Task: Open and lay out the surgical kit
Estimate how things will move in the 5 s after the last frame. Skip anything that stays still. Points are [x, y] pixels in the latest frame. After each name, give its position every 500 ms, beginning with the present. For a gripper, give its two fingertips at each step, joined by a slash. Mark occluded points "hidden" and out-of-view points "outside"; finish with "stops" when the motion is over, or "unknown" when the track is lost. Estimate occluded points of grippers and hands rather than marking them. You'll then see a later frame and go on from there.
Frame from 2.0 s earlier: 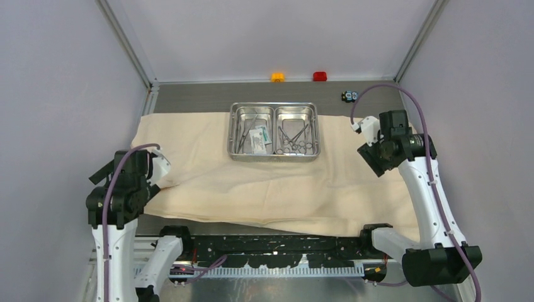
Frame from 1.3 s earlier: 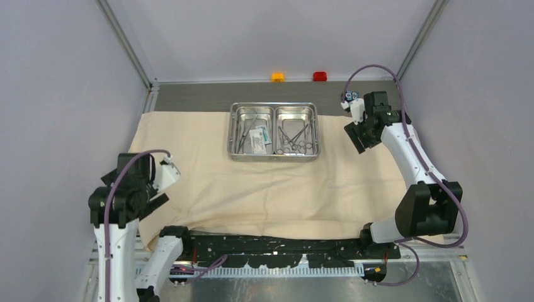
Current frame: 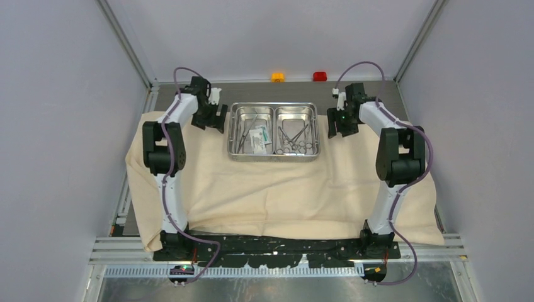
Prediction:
cream cloth drape: [280, 176] [280, 176] [280, 176] [281, 174] [284, 168] [284, 165] stops
steel tray with surgical instruments: [274, 131] [274, 131] [274, 131] [275, 129] [277, 124] [277, 120] [273, 118] stops
robot's left gripper: [205, 129]/[223, 131] [209, 133]/[219, 135] [214, 134]/[215, 134] [215, 133]/[215, 133] [217, 126]/[217, 126] [216, 123]/[217, 123] [211, 120]/[212, 120] stops
robot's right gripper: [329, 137]/[342, 136] [328, 142]/[335, 142] [330, 141]/[330, 141] [331, 137]/[331, 137] [334, 127]/[334, 127] [332, 125]/[332, 125] [327, 124]/[327, 124] stops

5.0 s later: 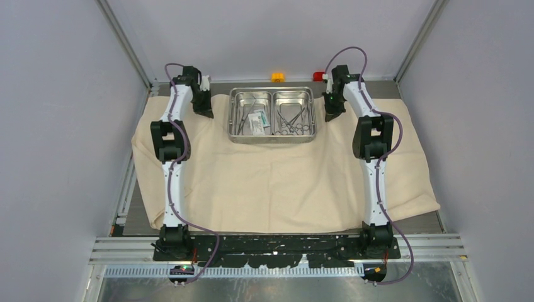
robot's left gripper: [211, 117]/[212, 117] [207, 117]/[210, 117] [183, 119]/[193, 119] [166, 126]/[179, 126] [157, 147]/[175, 149] [178, 170]/[190, 178] [171, 192]/[178, 198] [142, 200]/[148, 204] [128, 183]/[145, 193] [183, 176]/[193, 192] [184, 182]/[190, 195]
robot's right gripper: [328, 121]/[328, 121] [333, 118]/[337, 118] [351, 119]/[360, 119] [368, 123]/[377, 123] [370, 125]/[381, 125] [355, 142]/[365, 142] [356, 146]/[365, 145] [359, 144]/[368, 142] [360, 144]/[368, 142] [358, 142]/[367, 141] [357, 148]/[366, 147]

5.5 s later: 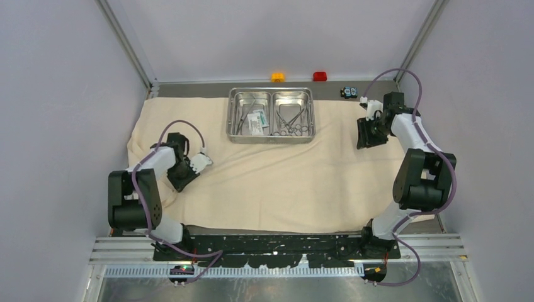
robot's left gripper: [178, 188]/[180, 191] [160, 201]/[162, 202] [130, 210]/[131, 211] [113, 186]/[135, 196] [164, 163]/[182, 175] [179, 160]/[196, 174] [184, 159]/[200, 174] [183, 159]/[199, 175] [182, 160]/[199, 175] [182, 160]/[198, 175] [182, 155]/[200, 169]
robot's right gripper: [358, 148]/[366, 146] [359, 146]/[367, 145] [361, 148]/[368, 146] [368, 163]/[379, 159] [387, 194]/[401, 187] [401, 211]/[418, 203] [412, 218]/[427, 210] [414, 217]/[422, 212] [428, 210]/[428, 210] [425, 185]/[430, 184] [384, 129]/[400, 129]

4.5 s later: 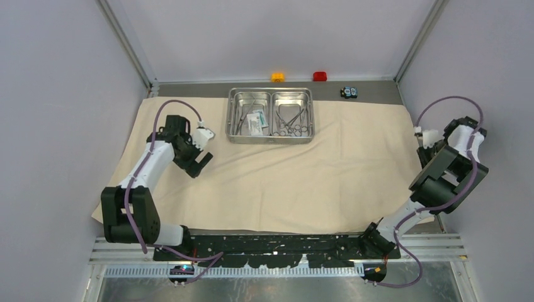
robot's right gripper: [425, 181]/[430, 180] [381, 127]/[398, 128] [362, 121]/[376, 122] [370, 121]/[371, 122] [359, 121]/[366, 121] [329, 114]/[339, 113] [335, 117]/[345, 115] [339, 116]/[339, 116] [339, 115]/[339, 115] [340, 113]/[340, 113] [349, 108]/[349, 108]

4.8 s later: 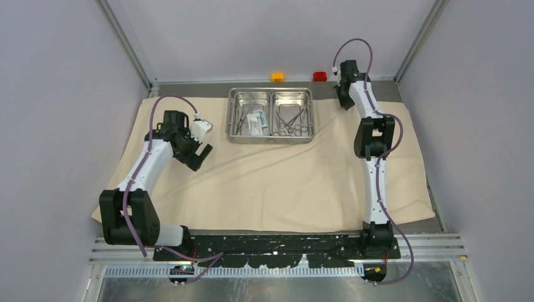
robot's right gripper: [347, 109]/[347, 109] [349, 108]/[349, 108] [371, 112]/[383, 114] [330, 116]/[346, 116] [329, 124]/[344, 123] [334, 123]/[335, 123] [335, 122]/[335, 122] [337, 117]/[337, 117] [336, 118]/[338, 117] [355, 140]/[369, 138] [377, 189]/[391, 186]

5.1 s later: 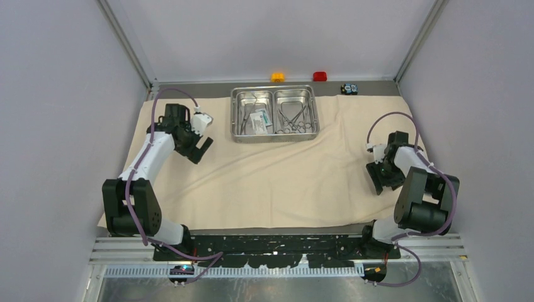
robot's left gripper: [181, 146]/[200, 159] [181, 144]/[200, 157] [179, 143]/[198, 158] [177, 143]/[194, 158] [158, 160]/[178, 172] [154, 174]/[174, 184] [152, 176]/[172, 185] [148, 180]/[168, 190] [181, 121]/[201, 129] [187, 122]/[206, 128] [183, 120]/[200, 124]
robot's right gripper: [379, 193]/[392, 189] [395, 211]/[408, 206] [405, 235]/[419, 229] [415, 232]/[431, 227] [383, 185]/[398, 180] [380, 196]/[393, 191] [390, 208]/[404, 201] [388, 196]/[402, 189] [346, 131]/[359, 126] [334, 122]/[345, 119] [334, 124]/[346, 121]

